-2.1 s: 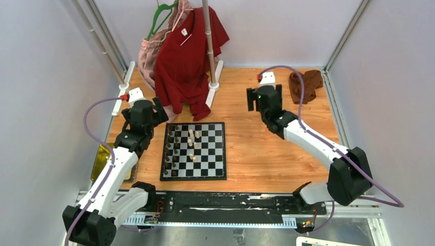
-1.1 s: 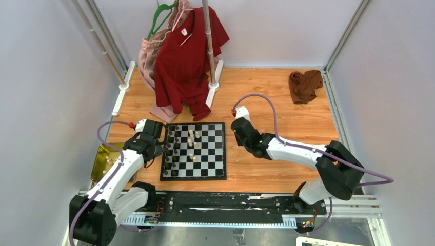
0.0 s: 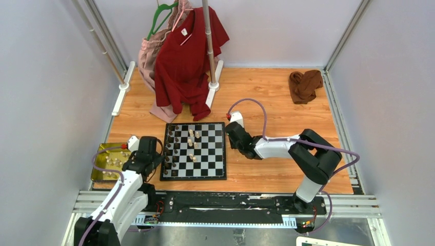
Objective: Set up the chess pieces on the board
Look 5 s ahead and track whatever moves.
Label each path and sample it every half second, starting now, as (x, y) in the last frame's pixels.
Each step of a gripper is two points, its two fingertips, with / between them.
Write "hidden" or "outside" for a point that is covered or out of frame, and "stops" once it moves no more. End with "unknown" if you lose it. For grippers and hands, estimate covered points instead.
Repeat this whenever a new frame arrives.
black and white chessboard: (194, 151) (196, 151) (199, 150) (203, 150) (206, 149) (213, 150) (221, 149) (227, 148) stops
white chess piece: (191, 133) (193, 133) (195, 132) (198, 131) (203, 131) (210, 130) (217, 130) (224, 129) stops
robot's left gripper: (158, 158)/(158, 158) (163, 157)/(163, 157) (166, 155)/(166, 155) (170, 152)/(170, 152) (174, 149)/(174, 149) (183, 148)/(183, 148) (188, 145)/(188, 145) (196, 141)/(196, 141) (200, 139)/(200, 139) (196, 141)/(202, 137) (185, 140)/(195, 135)
robot's right gripper: (233, 139)/(233, 139) (230, 138)/(230, 138) (230, 137)/(230, 137) (234, 137)/(234, 137) (240, 136)/(240, 136) (246, 136)/(246, 136) (251, 135)/(251, 135) (258, 135)/(258, 135) (263, 135)/(263, 135) (264, 134)/(266, 135) (262, 129)/(270, 130)

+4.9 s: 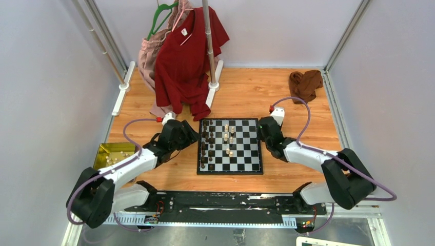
robot's left gripper: (189, 140)/(199, 135) (169, 136)/(181, 130) (141, 146)/(154, 137) (142, 148)/(155, 140) (143, 147)/(156, 139) (144, 147)/(157, 139) (145, 147)/(157, 139) (145, 147)/(157, 139) (144, 147)/(158, 138) (131, 146)/(147, 134) (118, 145)/(137, 131)
robot's right gripper: (261, 130)/(269, 131) (258, 126)/(267, 126) (217, 123)/(223, 120) (214, 132)/(214, 132) (210, 136)/(210, 136) (208, 136)/(208, 136) (207, 137)/(207, 137) (207, 137)/(207, 137) (209, 125)/(209, 125) (183, 130)/(188, 125) (168, 144)/(172, 139)

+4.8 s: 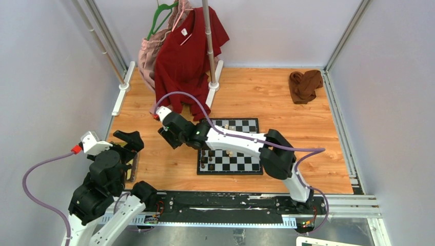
yellow tin of white chess pieces: (114, 162) (114, 162) (114, 162) (114, 162) (114, 162) (114, 162) (117, 160) (120, 158) (116, 155) (121, 140) (145, 125)
robot's left gripper: (120, 144)/(137, 131) (121, 145)/(141, 133) (127, 147)/(143, 138) (133, 148)/(147, 140) (129, 149)/(140, 140) (133, 147)/(142, 139) (137, 146)/(141, 142) (139, 145)/(141, 143) (139, 144)/(140, 142) (146, 133)/(148, 132) (170, 130)/(172, 130)
robot's right gripper: (169, 141)/(173, 136) (185, 133)/(190, 129) (224, 87)/(230, 85) (230, 83)/(236, 82) (229, 85)/(235, 84) (229, 86)/(235, 85) (229, 89)/(234, 88) (229, 88)/(234, 88) (229, 88)/(234, 88) (238, 87)/(244, 86) (264, 83)/(269, 84)

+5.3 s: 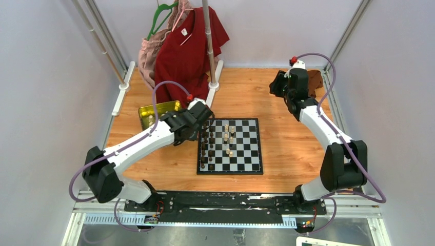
yellow tin of white chess pieces: (161, 118) (193, 112) (226, 110) (252, 117) (268, 125) (279, 134) (288, 141) (287, 148) (286, 150) stops
robot's left gripper: (187, 134)/(190, 134) (214, 132)/(217, 134) (242, 133)/(244, 135) (260, 148)/(261, 151) (268, 154)/(269, 157) (273, 161)/(273, 164) (278, 167)/(278, 170) (276, 173)/(275, 176) (278, 173)/(276, 178) (280, 165)/(276, 179) (276, 136)/(274, 156)
robot's right gripper: (271, 85)/(276, 86) (285, 86)/(291, 88) (310, 92)/(316, 96) (332, 97)/(338, 102) (341, 94)/(347, 100) (344, 87)/(350, 93) (343, 87)/(350, 93) (340, 87)/(347, 93) (339, 88)/(346, 94) (338, 88)/(345, 93) (328, 87)/(337, 92)

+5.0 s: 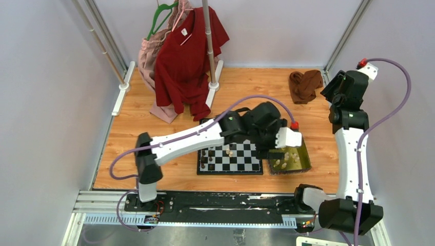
yellow tin of white chess pieces: (287, 153) (287, 153) (287, 153) (287, 153) (283, 148) (281, 133) (279, 120) (277, 108) (272, 107) stops
robot's left gripper: (276, 137)/(275, 157) (225, 97)/(243, 107) (198, 103)/(217, 101) (195, 105)/(212, 101) (194, 105)/(211, 100) (192, 107)/(209, 102) (190, 110)/(206, 105) (188, 111)/(204, 105) (187, 113)/(203, 107) (185, 113)/(202, 107) (179, 120)/(195, 114)
robot's right gripper: (329, 87)/(337, 92) (307, 119)/(316, 123) (297, 131)/(305, 133) (298, 137)/(305, 139) (302, 140)/(302, 140) (305, 132)/(305, 132) (301, 114)/(301, 114) (297, 106)/(297, 106) (288, 103)/(293, 105) (285, 87)/(291, 88) (240, 107)/(244, 105)

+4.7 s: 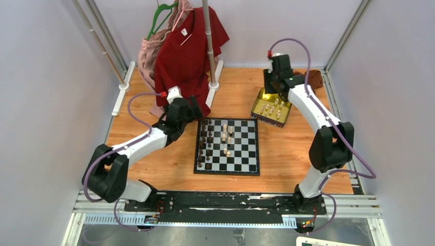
white chess piece: (225, 128) (225, 128) (225, 128) (225, 128) (225, 128) (228, 126) (230, 125) hidden (252, 142) stops
robot's left gripper: (183, 114)/(199, 108) (177, 120)/(194, 114) (177, 121)/(194, 115) stops
robot's right gripper: (267, 90)/(273, 89) (229, 115)/(233, 112) (221, 121)/(224, 118) (221, 127)/(224, 124) (222, 128)/(223, 127) (225, 126)/(226, 125) (229, 116)/(230, 116) (248, 129)/(250, 128) (253, 142)/(254, 142) stops

